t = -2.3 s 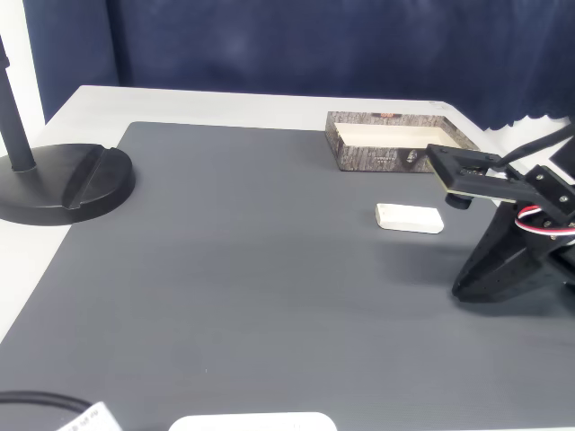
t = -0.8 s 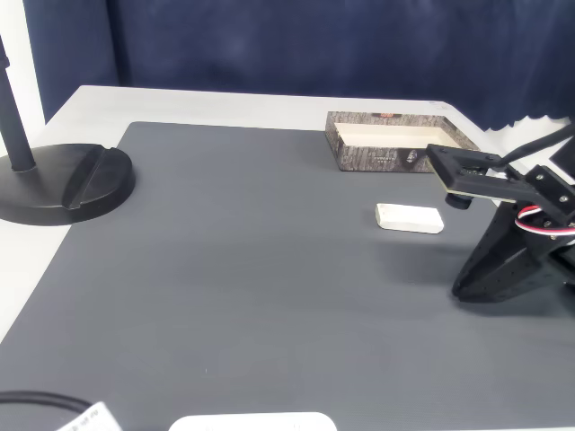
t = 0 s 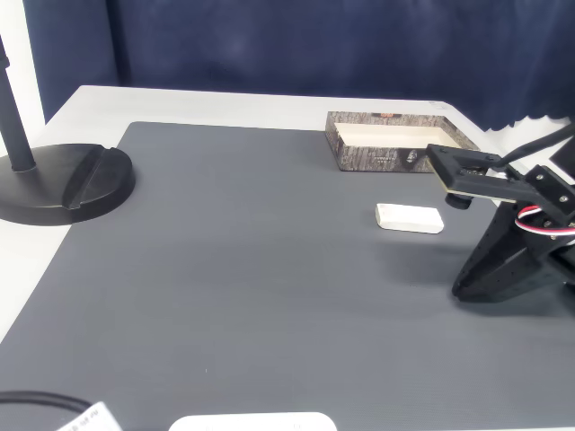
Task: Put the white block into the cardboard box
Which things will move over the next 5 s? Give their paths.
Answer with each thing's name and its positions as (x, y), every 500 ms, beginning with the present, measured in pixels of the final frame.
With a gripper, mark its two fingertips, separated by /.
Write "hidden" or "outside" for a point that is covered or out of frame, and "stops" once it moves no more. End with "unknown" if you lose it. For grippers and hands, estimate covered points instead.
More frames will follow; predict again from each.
black robot gripper: (455, 290)/(460, 298) (462, 265)/(468, 273) (453, 241)/(458, 248) (439, 218)/(444, 224) (421, 201)/(425, 207) (407, 193)/(413, 202) (406, 193)/(415, 211) (404, 194)/(417, 219) (402, 194)/(417, 226) (397, 196)/(412, 229) (397, 199)/(411, 232)

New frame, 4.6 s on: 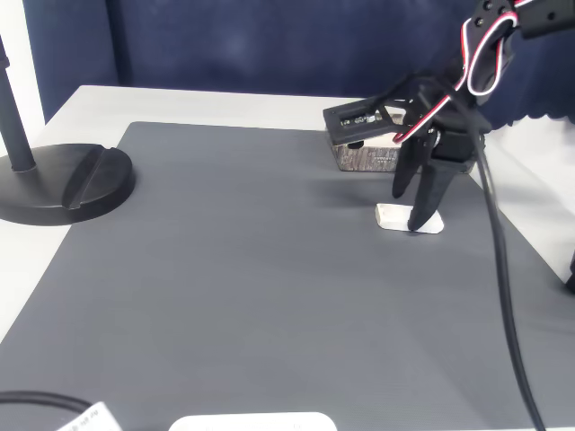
white block: (410, 218) (410, 219) (411, 220) (415, 214) (422, 197) (418, 170) (410, 141) (402, 121) (393, 137) (390, 142) (388, 146)
black robot gripper: (396, 196)/(411, 230) (397, 200)/(411, 232) (398, 205)/(410, 235) (401, 200)/(412, 228) (410, 183)/(419, 209) (406, 158)/(414, 180) (398, 130)/(407, 150) (391, 112)/(399, 129) (383, 128)/(392, 145) (381, 130)/(393, 148) (380, 133)/(394, 150)

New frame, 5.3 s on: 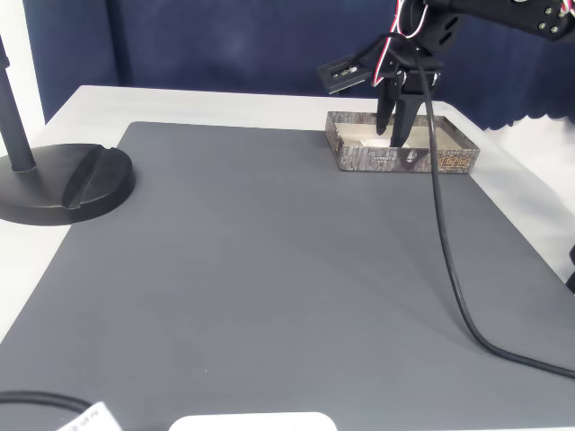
black robot gripper: (379, 134)/(394, 151) (390, 129)/(402, 147) (400, 125)/(410, 143) (423, 144)/(431, 159) (458, 198)/(466, 205) (463, 242)/(471, 251) (463, 267)/(471, 276) (459, 279)/(466, 288) (455, 290)/(462, 299) stops

